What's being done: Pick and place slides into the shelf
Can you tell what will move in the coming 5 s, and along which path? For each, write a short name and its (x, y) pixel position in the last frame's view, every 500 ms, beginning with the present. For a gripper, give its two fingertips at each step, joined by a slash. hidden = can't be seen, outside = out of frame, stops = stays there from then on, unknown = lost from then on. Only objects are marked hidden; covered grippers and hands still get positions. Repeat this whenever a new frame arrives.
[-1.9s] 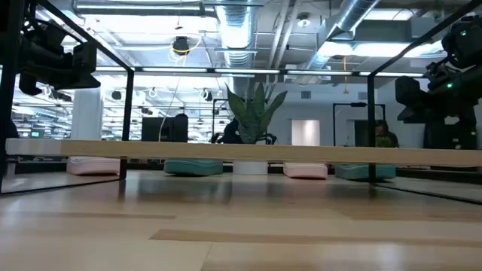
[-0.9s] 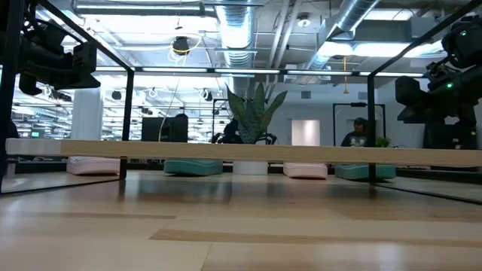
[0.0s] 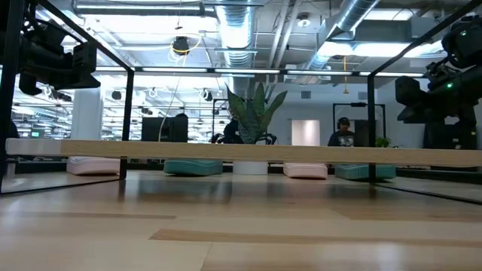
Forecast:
robot's left gripper: (99, 85)/(99, 85) (99, 85)/(99, 85) (99, 85)/(99, 85) (99, 85)/(99, 85) (101, 85)/(101, 85) (102, 85)/(102, 85) (112, 88)/(112, 88) (112, 89)/(112, 89) (112, 90)/(112, 90) (112, 90)/(112, 90) (105, 85)/(105, 85)
robot's right gripper: (399, 121)/(404, 123) (399, 121)/(404, 123) (399, 121)/(404, 123) (399, 122)/(404, 123) (399, 121)/(403, 122) (395, 111)/(400, 113) (396, 110)/(400, 114) (391, 105)/(395, 109) (377, 77)/(380, 80) (359, 77)/(362, 78) (354, 97)/(356, 98)

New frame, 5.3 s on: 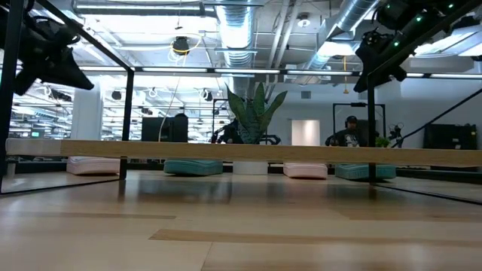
robot's left gripper: (92, 89)/(92, 89) (80, 102)/(80, 101) (79, 102)/(88, 101) (77, 118)/(84, 122) (70, 128)/(71, 131) (69, 110)/(70, 107) (79, 116)/(82, 117) (91, 112)/(96, 116) (96, 115)/(101, 113) (94, 118)/(96, 119) (98, 134)/(99, 137)
robot's right gripper: (355, 91)/(358, 92) (361, 73)/(364, 74) (364, 69)/(367, 70) (364, 70)/(366, 72) (369, 59)/(372, 60) (372, 58)/(375, 59) (373, 59)/(375, 60) (373, 59)/(375, 60) (373, 59)/(375, 59) (375, 62)/(377, 62) (375, 62)/(377, 63)

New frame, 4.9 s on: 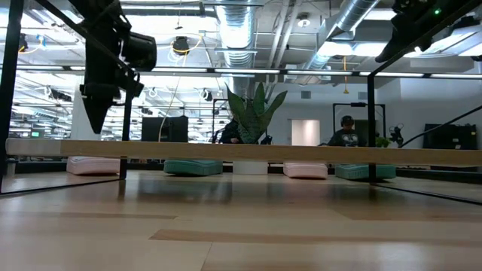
pink slide sandal: (94, 161) (94, 161) (94, 161) (94, 161) (94, 161) (93, 156) (92, 145) (108, 102) (155, 26) (164, 15) (182, 26)
robot's left gripper: (97, 132)/(98, 134) (92, 137)/(93, 142) (94, 139)/(96, 143) (98, 139)/(101, 144) (90, 155)/(90, 161) (88, 153)/(88, 154) (88, 139)/(88, 139) (108, 101)/(108, 101) (156, 38)/(156, 38) (164, 29)/(164, 29) (182, 50)/(182, 50)
robot's right gripper: (376, 63)/(377, 63) (375, 62)/(377, 63) (377, 62)/(379, 63) (382, 22)/(385, 25) (389, 6)/(392, 9) (390, 8)/(393, 11) (392, 12)/(395, 15) (394, 10)/(397, 13) (392, 21)/(394, 23) (392, 36)/(394, 39) (397, 28)/(399, 30)

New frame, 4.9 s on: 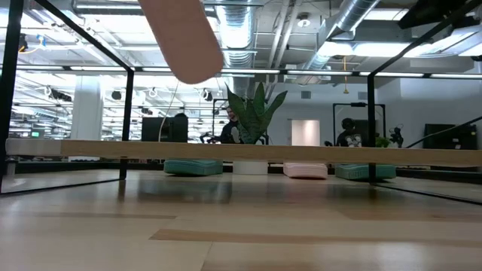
pink slide sandal: (178, 24) (181, 32) (156, 38) (135, 49) (124, 61) (113, 73) (104, 84) (95, 96) (101, 117) stops
robot's left gripper: (180, 46)/(180, 46) (182, 58)/(182, 58) (157, 66)/(157, 66) (155, 73)/(155, 73) (148, 98)/(148, 98) (137, 93)/(137, 93) (127, 106)/(127, 106) (129, 106)/(127, 111) (123, 105)/(118, 114) (117, 105)/(107, 115) (129, 79)/(118, 87)
robot's right gripper: (397, 28)/(399, 30) (398, 30)/(400, 32) (402, 35)/(403, 37) stops

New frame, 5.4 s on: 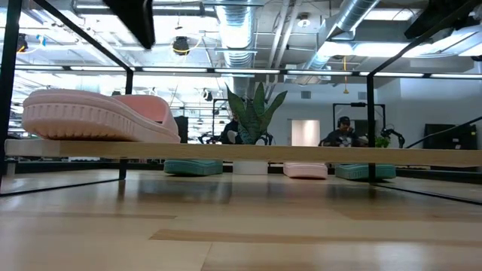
robot's left gripper: (149, 45)/(144, 51) outside outside outside outside outside outside outside stops
robot's right gripper: (404, 38)/(405, 40) (396, 26)/(397, 28) outside (332, 15)/(333, 20) (324, 51)/(326, 52) (311, 73)/(315, 74) (315, 91)/(320, 92) (309, 103)/(314, 104) (316, 108)/(320, 109) (309, 111)/(313, 111) (312, 122)/(318, 121)

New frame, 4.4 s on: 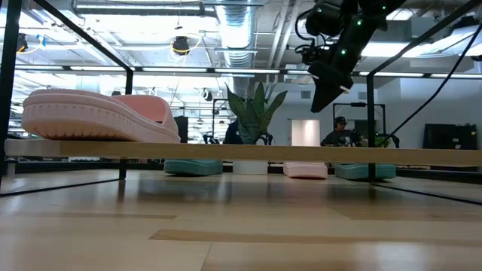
pink slide sandal: (305, 165) (305, 165) (305, 165) (305, 165) (305, 165) (305, 164) (306, 164) (308, 163) (308, 161) (311, 141) (319, 117)
robot's right gripper: (312, 112)/(316, 112) (313, 120)/(320, 119) (315, 134)/(322, 133) (315, 143)/(322, 141) (312, 151)/(318, 147) (310, 149)/(316, 145) (303, 161)/(309, 156) (307, 156)/(309, 154) (310, 157)/(310, 157) (315, 134)/(315, 134) (324, 112)/(324, 112)

